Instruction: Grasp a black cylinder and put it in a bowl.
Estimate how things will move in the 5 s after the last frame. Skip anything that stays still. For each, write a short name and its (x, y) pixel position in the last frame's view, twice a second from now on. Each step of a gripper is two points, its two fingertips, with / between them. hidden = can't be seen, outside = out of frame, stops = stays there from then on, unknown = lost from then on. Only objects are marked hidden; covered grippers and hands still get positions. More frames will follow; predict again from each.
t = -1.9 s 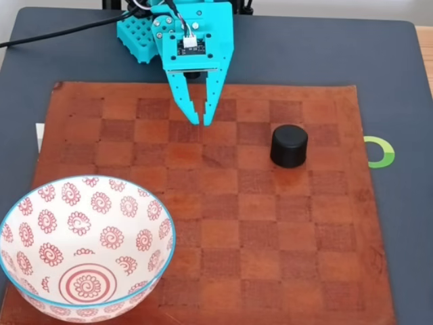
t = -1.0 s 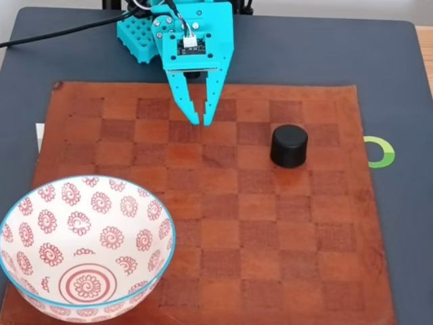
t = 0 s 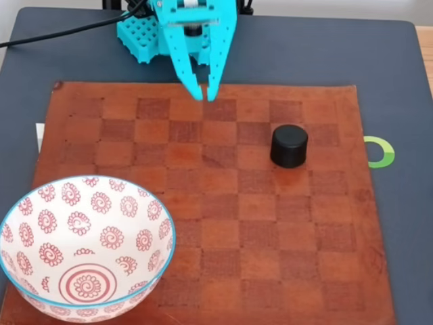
black cylinder: (289, 146) (289, 146) (289, 146) (289, 146) (289, 146) (289, 146) (290, 146) (290, 146) (288, 146) (284, 147) (288, 137)
turquoise gripper: (200, 99)/(211, 100) (200, 73)/(212, 72) (216, 78)/(227, 78) (244, 106)/(267, 102) (260, 119)/(313, 107) (264, 124)/(331, 110) (272, 144)/(325, 132) (271, 151)/(319, 140) (268, 153)/(314, 142) (265, 154)/(308, 144) (269, 145)/(310, 136)

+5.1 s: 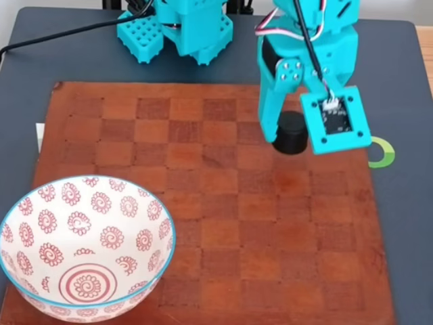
black cylinder: (290, 133) (238, 121) (172, 132) (106, 180) (76, 229) (85, 272) (89, 280) stops
turquoise gripper: (271, 141)/(312, 132) (215, 127)/(261, 122) (145, 138)/(195, 137) (78, 186)/(129, 187) (48, 233)/(99, 235) (58, 233)/(113, 235) (94, 200)/(117, 203) (105, 165)/(119, 168) (117, 129)/(130, 132) (164, 82)/(177, 85) (187, 78)/(199, 80)

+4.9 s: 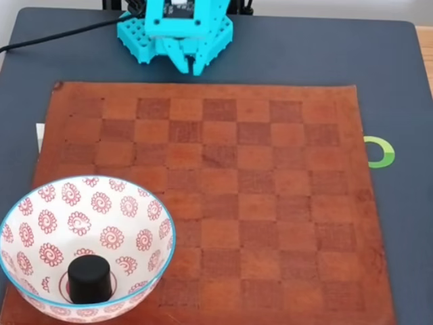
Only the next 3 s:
turquoise gripper: (185, 72)/(197, 74) (194, 100)/(206, 101) (192, 106)/(204, 107) (193, 119)/(204, 120) (192, 124)/(204, 125) stops

